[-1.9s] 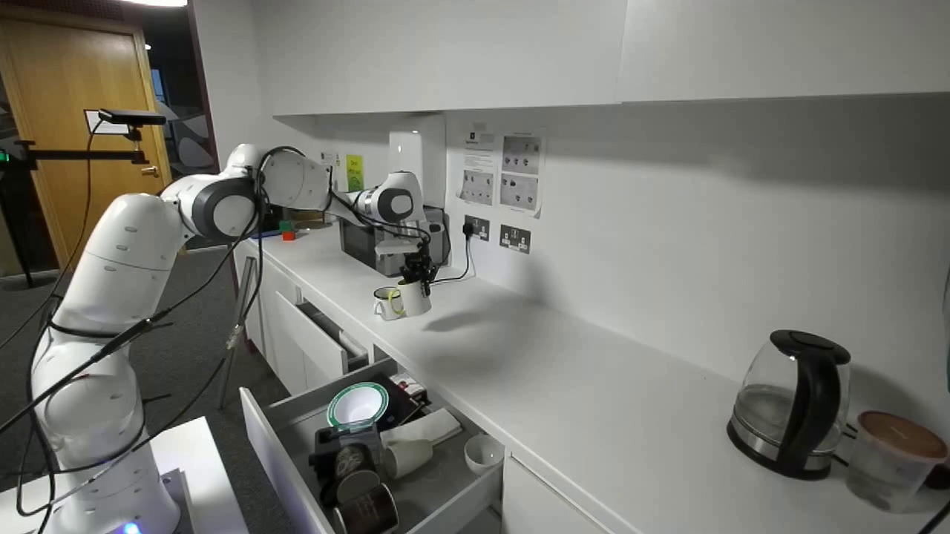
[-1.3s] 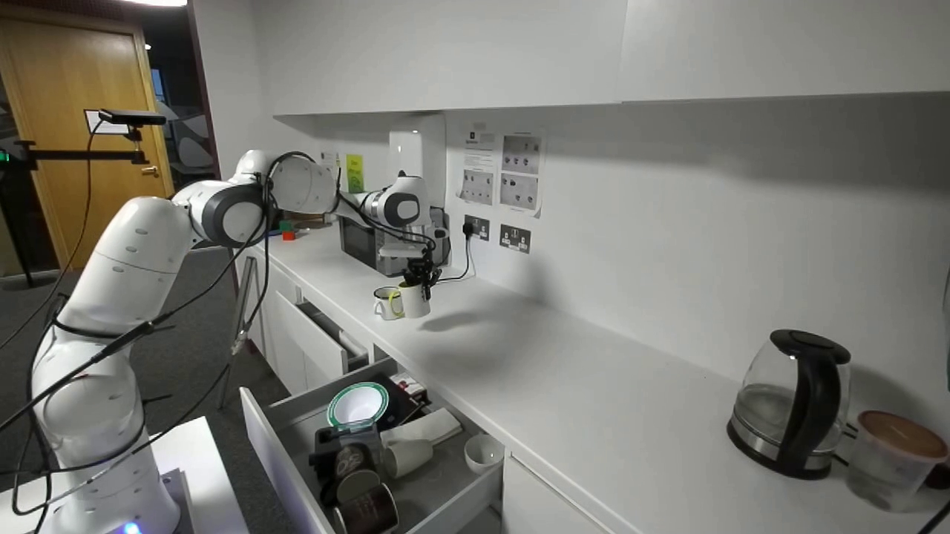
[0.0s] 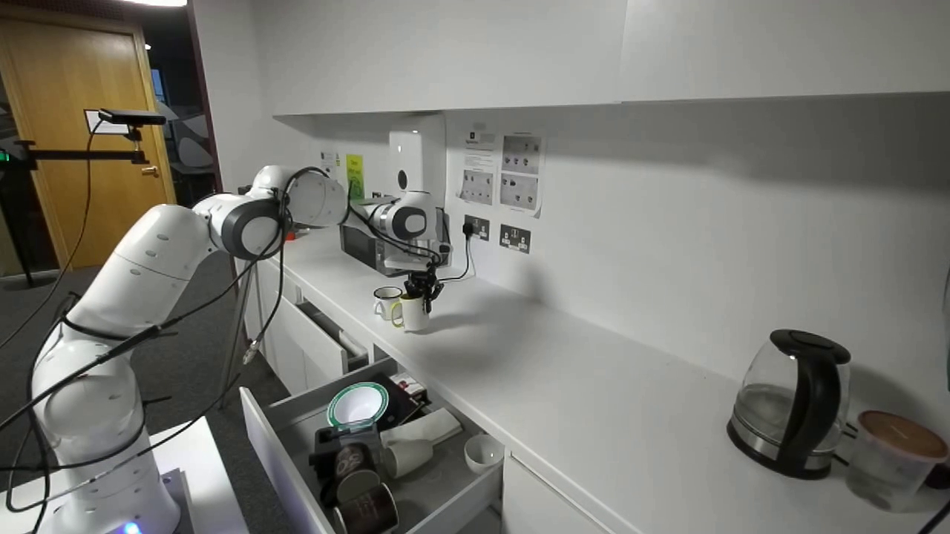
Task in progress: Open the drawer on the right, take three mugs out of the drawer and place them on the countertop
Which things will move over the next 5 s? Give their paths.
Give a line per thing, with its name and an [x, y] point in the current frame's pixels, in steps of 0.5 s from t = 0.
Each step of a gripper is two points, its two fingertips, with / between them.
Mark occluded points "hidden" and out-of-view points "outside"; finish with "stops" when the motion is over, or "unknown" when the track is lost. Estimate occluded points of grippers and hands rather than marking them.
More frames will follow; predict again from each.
gripper: [427, 314]/[424, 314] [427, 315]/[423, 314] [427, 316]/[424, 315] [436, 311]/[421, 308] [441, 304]/[418, 298] [446, 293]/[427, 287] [438, 315]/[425, 306] [428, 345]/[417, 333] [410, 388]/[400, 374] [403, 413]/[387, 400] [405, 410]/[386, 399]

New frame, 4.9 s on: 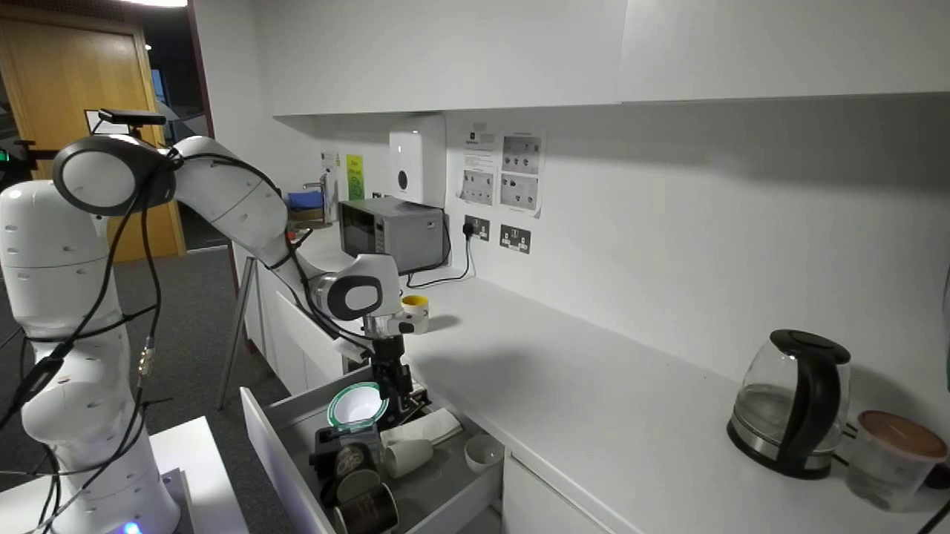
gripper: [405, 410]/[386, 399] [405, 410]/[386, 399] [405, 410]/[386, 399] [405, 410]/[386, 399] [399, 411]/[383, 397] [378, 394]/[371, 374] [378, 397]/[379, 376] [379, 414]/[383, 392] [376, 424]/[381, 403] [365, 437]/[374, 415] [362, 441]/[374, 419]

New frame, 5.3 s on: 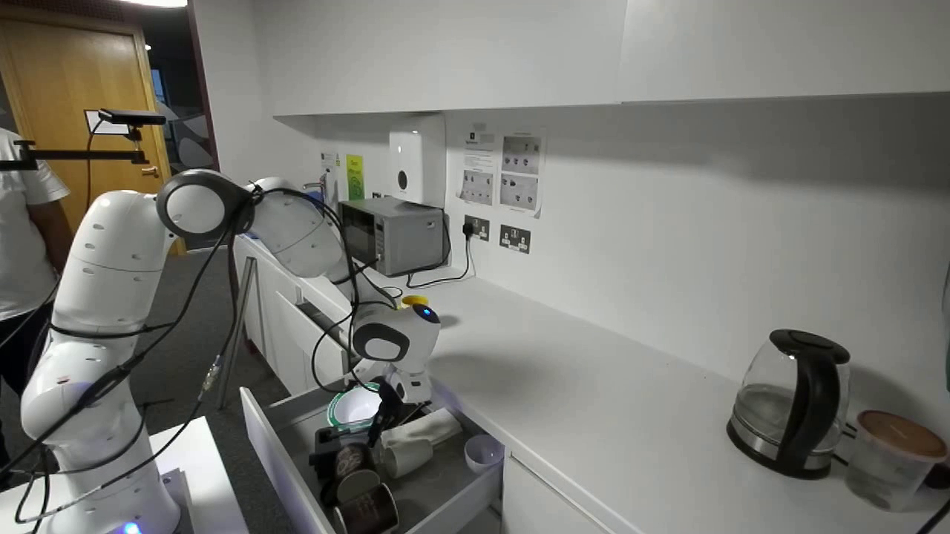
plain white mug: [407, 457] [407, 457] [407, 457] [408, 457] [409, 457] [410, 457] [412, 456] [414, 454] [418, 453] [427, 452] [434, 457]
gripper: [371, 446]/[385, 423] [375, 450]/[390, 427] [375, 450]/[390, 427] [375, 452]/[390, 428] [383, 465]/[397, 441] [390, 470]/[404, 445] [394, 468]/[408, 443] [396, 463]/[411, 438] [399, 457]/[410, 440] [405, 448]/[408, 442] [407, 447]/[407, 447]

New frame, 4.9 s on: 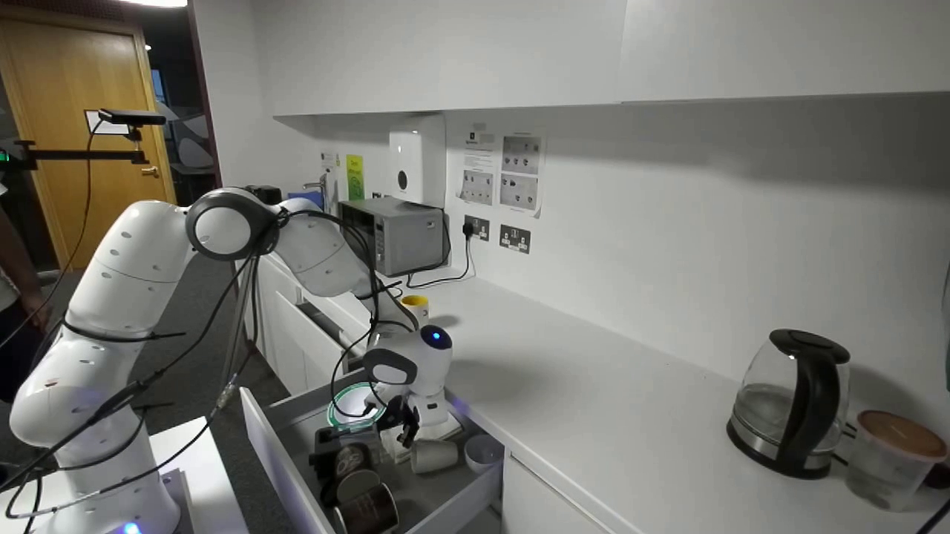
gripper: [407, 447]/[407, 446] [409, 447]/[409, 447] [415, 452]/[415, 452] [413, 452]/[413, 452] [408, 454]/[414, 445] [408, 460]/[424, 434] [422, 465]/[439, 434] [418, 461]/[436, 430] [416, 467]/[433, 434] [418, 474]/[434, 440] [419, 474]/[436, 441]

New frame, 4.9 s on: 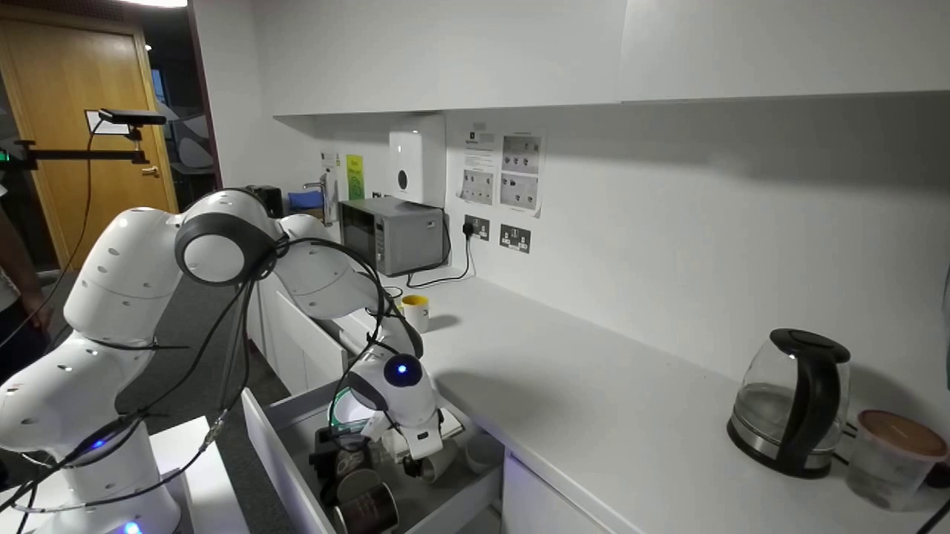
plain white mug: [435, 461] [435, 461] [435, 460] [435, 459] [436, 458] [437, 456] [431, 463] [413, 482] [401, 492] [408, 480] [418, 459]
gripper: [419, 474]/[436, 440] [421, 475]/[438, 441] [428, 474]/[445, 440] [432, 468]/[446, 437] [441, 455]/[447, 442] [444, 451]/[445, 447] [443, 453]/[444, 449] [423, 487]/[424, 484] [413, 488]/[414, 485] [422, 474]/[424, 470] [429, 460]/[431, 456]

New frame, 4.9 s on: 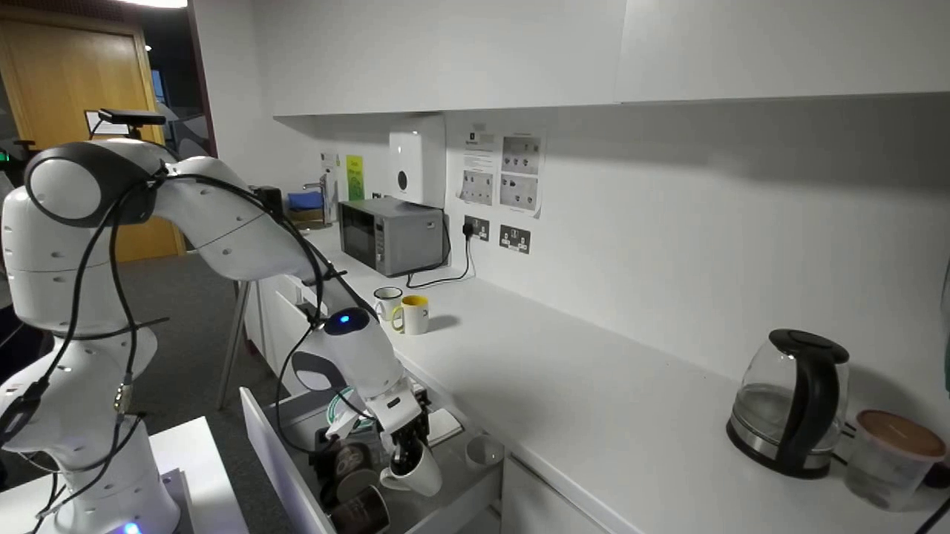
plain white mug: [413, 472] [432, 426] [451, 380] [450, 325] [449, 311] [449, 340] [450, 355] [450, 355] [449, 355] [447, 355] [446, 347]
gripper: [427, 464]/[429, 460] [442, 441]/[443, 437] [460, 375]/[460, 372] [456, 324]/[455, 323] [453, 312]/[452, 311] [453, 344]/[452, 343] [454, 355]/[453, 354] [454, 355]/[453, 354] [454, 356]/[453, 354] [450, 356]/[449, 355] [450, 347]/[449, 346]

